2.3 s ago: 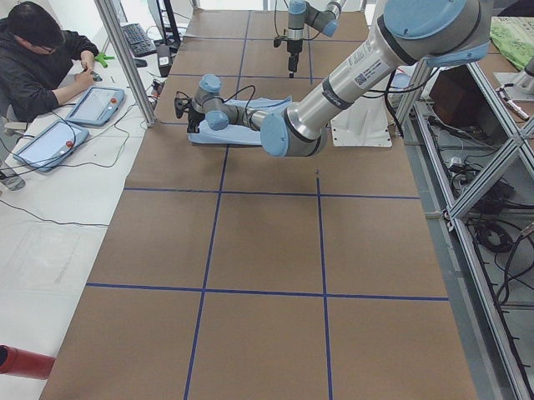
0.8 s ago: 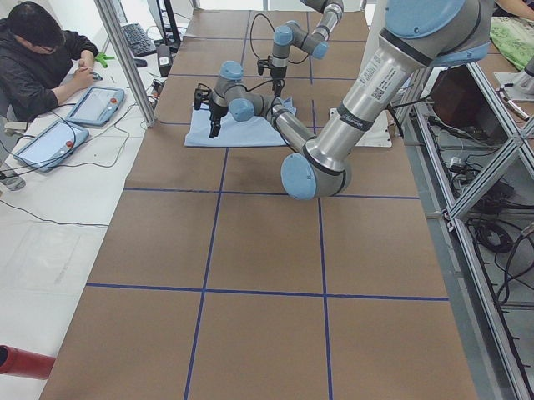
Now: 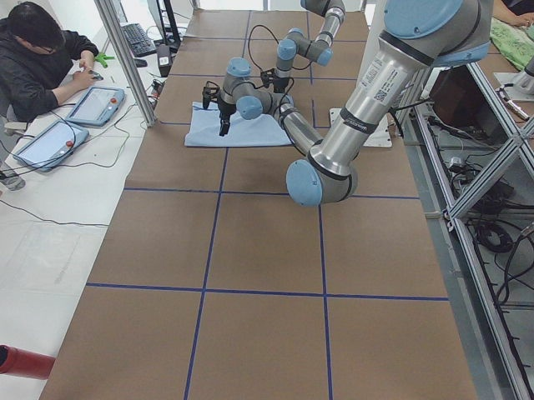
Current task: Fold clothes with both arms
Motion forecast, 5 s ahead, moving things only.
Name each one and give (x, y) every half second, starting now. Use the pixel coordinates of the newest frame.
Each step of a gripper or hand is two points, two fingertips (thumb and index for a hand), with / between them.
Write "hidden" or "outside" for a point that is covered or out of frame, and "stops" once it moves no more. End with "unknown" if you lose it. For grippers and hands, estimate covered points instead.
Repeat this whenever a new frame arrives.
robot's left gripper: (221, 135)/(222, 119) (223, 136)/(223, 120) (225, 137)/(225, 120) (228, 136)/(228, 120) (229, 135)/(229, 119) (236, 136)/(235, 119) (276, 138)/(270, 121) (305, 142)/(294, 129) (306, 146)/(295, 135) stops
robot's right gripper: (281, 106)/(276, 94) (280, 105)/(275, 93) (278, 103)/(272, 91) (276, 97)/(271, 85) (270, 90)/(264, 78) (262, 95)/(256, 84) (271, 90)/(267, 80) stops

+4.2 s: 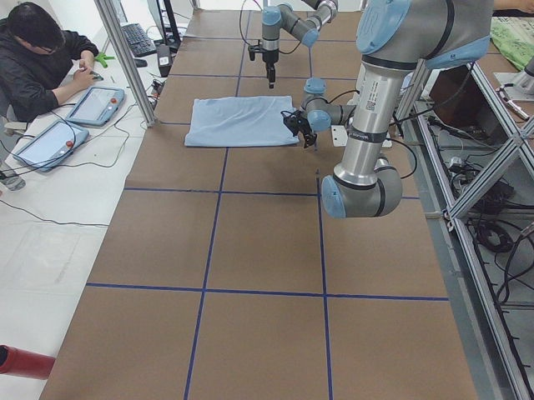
robot's left gripper: (305, 148)/(295, 137) (303, 148)/(295, 139) (301, 147)/(294, 139) (299, 146)/(293, 139) (297, 145)/(292, 140) (295, 143)/(294, 142) stops
robot's right gripper: (272, 88)/(269, 79) (271, 88)/(269, 79) (271, 88)/(269, 79) (271, 88)/(269, 79) (271, 88)/(269, 79) (271, 88)/(269, 79) (273, 90)/(273, 80) (282, 98)/(287, 89) (289, 107)/(296, 98) (287, 110)/(295, 101) (287, 111)/(295, 101)

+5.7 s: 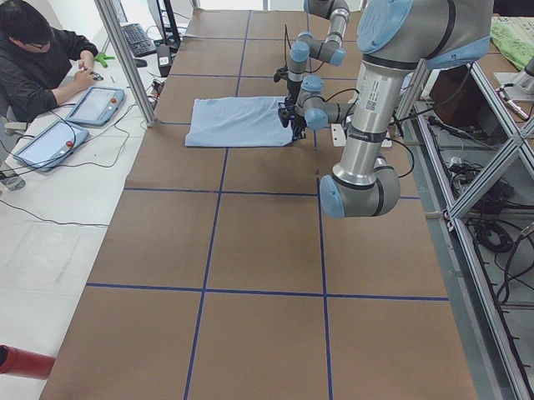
light blue shirt: (242, 122) (242, 121) (243, 121) (243, 121) (256, 122) (268, 123) (264, 124) (259, 124) (253, 123) (246, 122) (245, 121)
hand on the left: (87, 69)/(93, 74) (86, 69)/(93, 74) (86, 69)/(93, 74) (86, 69)/(93, 74) (86, 69)/(93, 74) (87, 69)/(93, 74) (87, 69)/(93, 73) (88, 69)/(92, 73) (101, 64)/(106, 67) (115, 59)/(122, 62) (109, 58)/(116, 61)
hand on the right: (82, 66)/(88, 70) (81, 66)/(87, 70) (81, 66)/(87, 70) (81, 66)/(87, 70) (81, 66)/(87, 70) (82, 65)/(88, 70) (89, 61)/(96, 64) (96, 57)/(104, 59) (100, 51)/(108, 49) (104, 44)/(112, 39) (104, 44)/(112, 39)
robot's left gripper: (294, 141)/(293, 140) (293, 141)/(293, 140) (294, 140)/(293, 140) (295, 137)/(294, 137) (303, 134)/(303, 134) (323, 128)/(323, 128) (308, 123)/(307, 122) (278, 123)/(278, 123) (257, 123)/(257, 123) (225, 131)/(225, 130) (217, 137)/(212, 125)
robot's right gripper: (289, 111)/(295, 104) (290, 111)/(294, 106) (289, 108)/(290, 108) (290, 108)/(290, 107) (303, 103)/(303, 103) (319, 100)/(320, 100) (299, 99)/(299, 99) (277, 98)/(278, 98) (259, 95)/(260, 95) (233, 101)/(234, 100) (222, 100)/(229, 93)

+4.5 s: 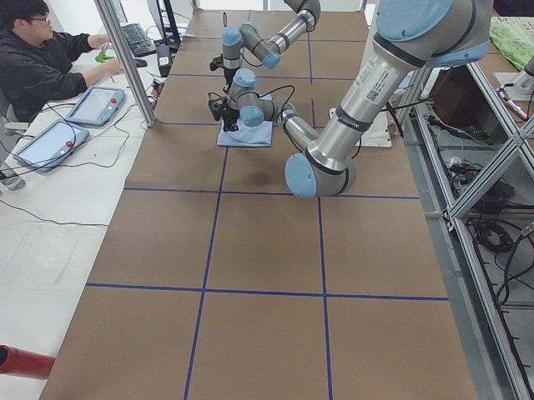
green-handled grabber tool: (104, 53) (105, 52) (104, 51) (90, 44) (78, 37) (68, 29) (58, 22) (58, 22) (62, 26) (67, 29) (73, 31)
hand on the left: (115, 59)/(122, 62) (109, 58)/(116, 61) (101, 56)/(109, 60) (84, 52)/(91, 54) (73, 45)/(78, 47) (67, 36)/(73, 38) (62, 27)/(67, 28) (65, 26)/(72, 28) (71, 27)/(80, 31) (77, 30)/(88, 35) (82, 34)/(94, 38)
hand on the right: (104, 44)/(112, 39) (104, 44)/(112, 39) (100, 44)/(107, 40) (56, 38)/(54, 44) (35, 32)/(30, 41) (41, 28)/(42, 32) (48, 24)/(54, 22) (52, 26)/(59, 21) (54, 29)/(62, 24) (59, 32)/(66, 26) (65, 33)/(73, 27)
robot's left gripper: (225, 131)/(225, 131) (217, 137)/(212, 125) (224, 139)/(219, 122) (230, 139)/(226, 120) (232, 130)/(228, 111) (232, 128)/(228, 108) stops
robot's right gripper: (233, 101)/(234, 100) (222, 100)/(229, 93) (227, 98)/(235, 88) (236, 103)/(241, 91) (237, 105)/(239, 92) (235, 107)/(236, 94) (229, 103)/(230, 90) (223, 98)/(224, 85) (226, 101)/(226, 88) (229, 104)/(229, 92) (227, 108)/(226, 95)

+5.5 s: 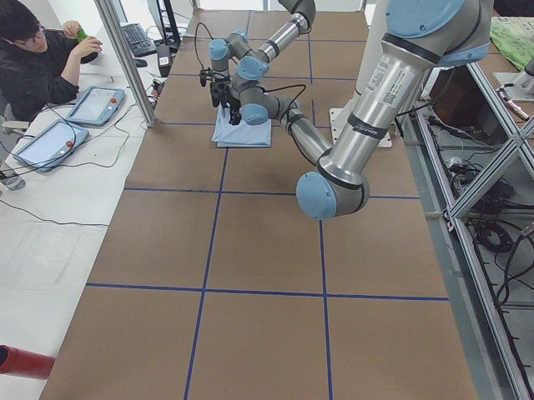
green-handled grabber tool: (79, 33) (74, 30) (77, 32) (75, 32) (73, 32) (75, 31) (77, 31) (78, 29) (72, 26) (66, 23) (67, 24)
hand on the left: (88, 38)/(100, 42) (86, 33)/(98, 37) (86, 33)/(99, 37) (87, 35)/(99, 37) (87, 35)/(98, 37) (86, 37)/(97, 38) (86, 38)/(96, 38) (85, 40)/(94, 38) (81, 37)/(86, 32) (78, 34)/(78, 27) (76, 37)/(80, 32)
hand on the right: (71, 34)/(78, 28) (70, 31)/(78, 25) (73, 34)/(81, 29) (68, 33)/(77, 29) (61, 30)/(71, 26) (62, 25)/(68, 18) (65, 20)/(67, 10) (66, 15)/(64, 2) (61, 14)/(59, 2) (57, 12)/(53, 2) (61, 16)/(58, 2)
robot's left gripper: (231, 123)/(227, 103) (231, 123)/(228, 103) (231, 123)/(228, 103) (232, 122)/(229, 102) (239, 129)/(237, 110) (219, 148)/(222, 130) (203, 191)/(213, 171) (198, 262)/(216, 239) (201, 303)/(218, 276) (202, 303)/(216, 276) (208, 290)/(219, 261)
robot's right gripper: (226, 107)/(225, 94) (222, 104)/(222, 91) (221, 100)/(219, 87) (215, 92)/(214, 79) (221, 67)/(221, 56) (240, 38)/(238, 29) (257, 15)/(255, 9) (266, 10)/(265, 5) (270, 11)/(268, 5) stops

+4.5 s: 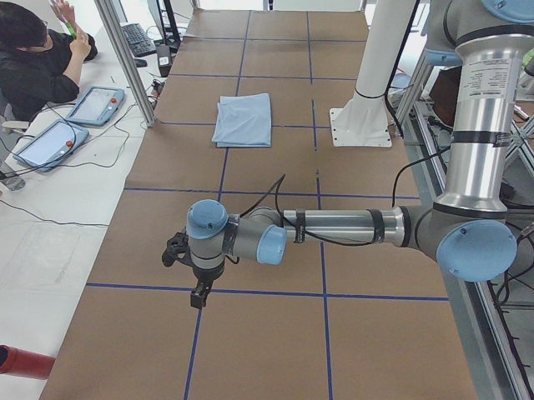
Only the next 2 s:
hand on the left: (78, 34)/(78, 27) (76, 37)/(80, 32) (72, 38)/(76, 30) (68, 38)/(71, 27) (65, 38)/(68, 25)
hand on the right: (57, 12)/(53, 2) (61, 16)/(58, 2) (60, 21)/(60, 8) (59, 25)/(62, 15) (58, 28)/(63, 18)
robot's left gripper: (202, 303)/(216, 275) (208, 290)/(219, 261) stops

